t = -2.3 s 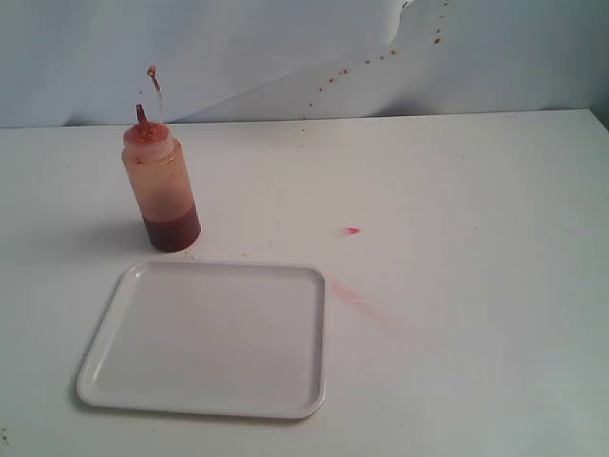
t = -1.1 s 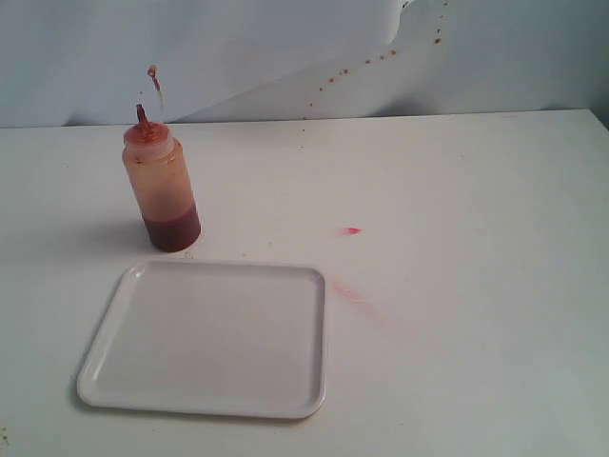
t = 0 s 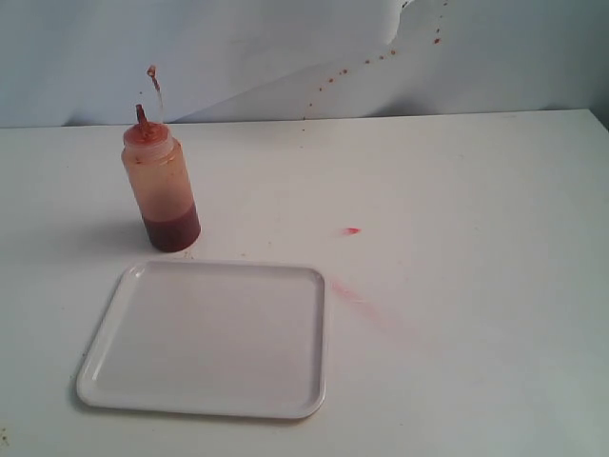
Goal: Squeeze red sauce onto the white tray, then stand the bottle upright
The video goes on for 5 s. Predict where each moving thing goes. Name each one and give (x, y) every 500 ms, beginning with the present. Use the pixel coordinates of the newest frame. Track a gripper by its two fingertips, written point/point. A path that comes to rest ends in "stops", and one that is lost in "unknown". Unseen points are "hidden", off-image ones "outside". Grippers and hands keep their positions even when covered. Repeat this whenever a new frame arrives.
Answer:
robot's left gripper: outside outside outside outside outside outside (79, 147)/(80, 147) (138, 230)/(138, 230) (149, 243)/(152, 246) (132, 221)/(168, 246) (155, 199)/(200, 231)

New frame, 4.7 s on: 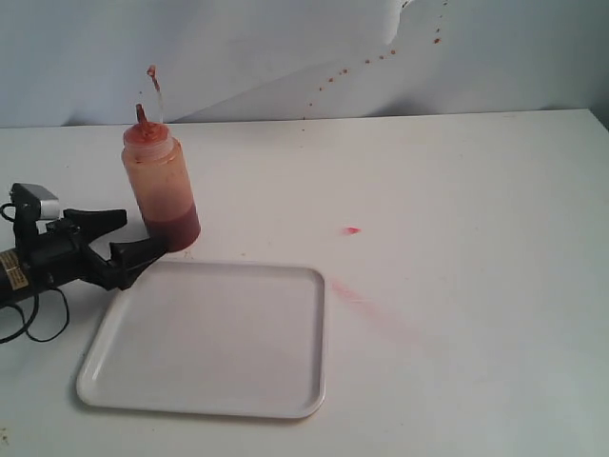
red sauce squeeze bottle: (161, 188) (164, 186) (165, 186) (164, 185) (164, 183) (146, 173) (93, 154) (116, 180) (119, 206) (99, 196) (80, 123)
robot's left gripper: (130, 216)/(169, 241) (155, 180)/(203, 210) (168, 196)/(214, 223) (165, 196)/(212, 221) (173, 200)/(205, 217) (173, 176)/(205, 204) (91, 158)/(140, 182) (106, 167)/(149, 206) (113, 185)/(146, 236) (79, 146)/(122, 203) (47, 93)/(101, 147)

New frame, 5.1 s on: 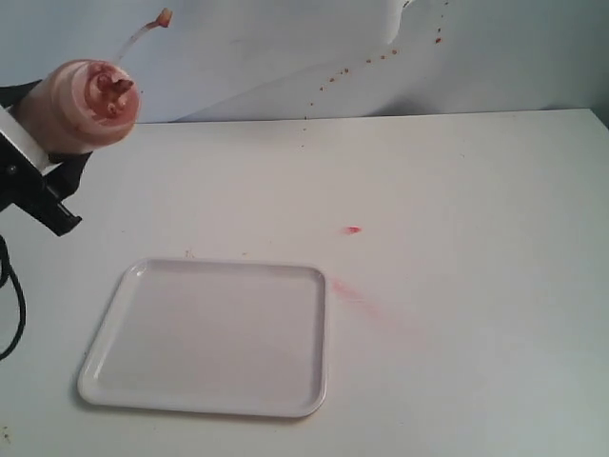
red sauce squeeze bottle: (76, 109) (63, 101) (90, 135) (117, 169) (114, 179) (160, 187) (144, 165) (175, 193) stops
robot's left gripper: (44, 86)/(94, 141) (15, 51)/(45, 120) (40, 78)/(44, 144) (100, 88)/(77, 145) (111, 94)/(70, 137) (160, 101)/(112, 138) (145, 72)/(94, 111) (184, 100)/(133, 133) stops
robot's right gripper: outside outside outside (292, 63)/(319, 65) (231, 123)/(252, 115) (189, 177)/(210, 156) (187, 186)/(205, 158) (138, 217)/(157, 182) (141, 212)/(157, 182) (141, 214)/(158, 181) (136, 220)/(155, 177)

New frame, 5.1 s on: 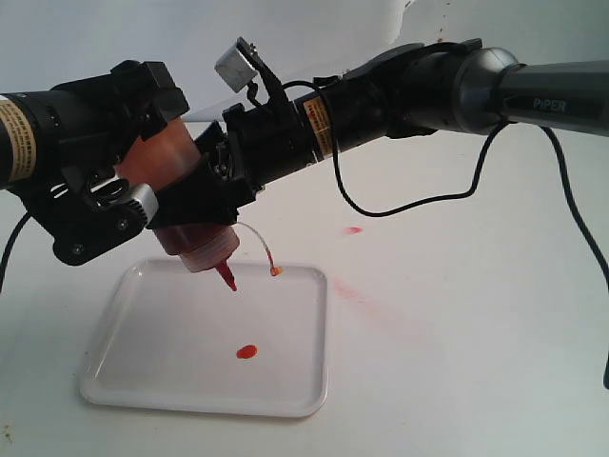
red sauce squeeze bottle: (176, 192) (177, 192) (177, 192) (180, 188) (184, 185) (173, 210) (167, 242) (170, 269) (162, 275) (115, 191) (55, 97)
robot's left gripper: (182, 100)/(132, 135) (183, 100)/(132, 135) (183, 100)/(132, 135) (185, 95)/(136, 131) (182, 97)/(132, 133) (161, 115)/(121, 167) (138, 185)/(98, 240) (134, 195)/(107, 259) (120, 253)/(112, 323) (66, 203)/(102, 261) outside/(70, 143)
robot's right gripper: (136, 219)/(156, 177) (140, 208)/(158, 180) (140, 208)/(158, 180) (158, 186)/(177, 159) (182, 156)/(205, 133) (260, 102)/(282, 93) (274, 114)/(299, 120) (278, 144)/(304, 156) (289, 107)/(293, 109) (285, 74)/(285, 74) (278, 72)/(278, 72)

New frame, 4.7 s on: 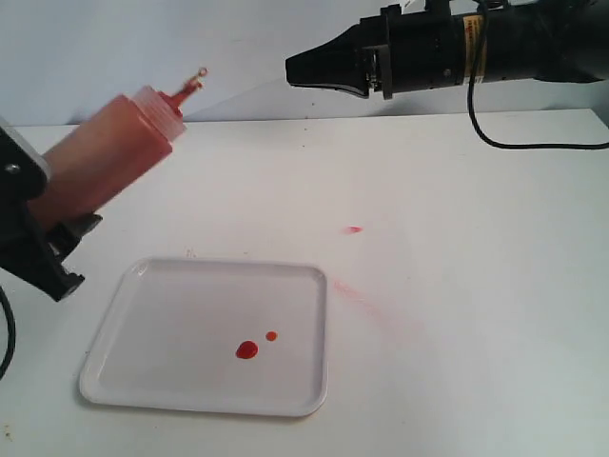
red sauce squeeze bottle: (99, 163) (33, 64) (116, 129) (164, 129) (176, 144) (176, 152) (186, 152) (231, 138) (214, 142) (176, 155) (180, 166)
robot's left gripper: (48, 172)/(97, 222) (4, 86)/(76, 113) (125, 168)/(171, 193) (158, 150)/(199, 183) (192, 170)/(226, 203) (195, 175)/(228, 208) (192, 170)/(229, 207) (172, 158)/(226, 203) (39, 158)/(102, 161) stops
robot's right gripper: (285, 70)/(285, 70) (245, 84)/(251, 85) (183, 137)/(203, 96) (175, 151)/(203, 101) (118, 162)/(155, 112) (127, 159)/(159, 118) (130, 157)/(163, 117) (189, 127)/(229, 95) (187, 138)/(228, 117) (131, 148)/(174, 124) (142, 167)/(184, 142)

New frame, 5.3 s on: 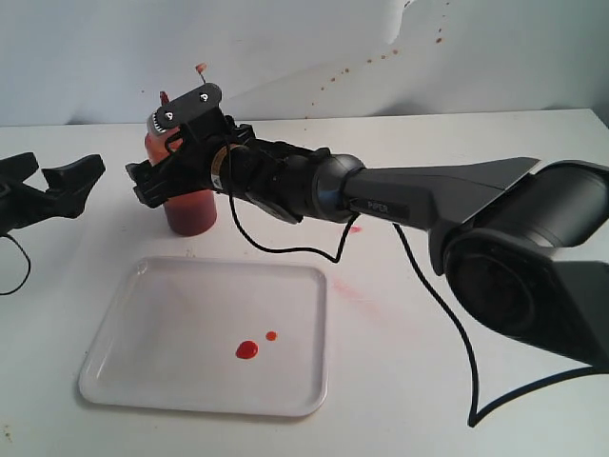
robot's left gripper: (39, 158)/(102, 161) (39, 158)/(102, 161) (40, 158)/(102, 161) (40, 158)/(102, 161) (41, 159)/(102, 161) (69, 147)/(123, 162) (76, 101)/(117, 138) outside/(36, 52) outside outside outside
robot's right gripper: (129, 170)/(192, 135) (158, 158)/(226, 124) (128, 201)/(195, 149) (124, 168)/(202, 114) (62, 48)/outside outside outside (519, 66)/(519, 66) stops

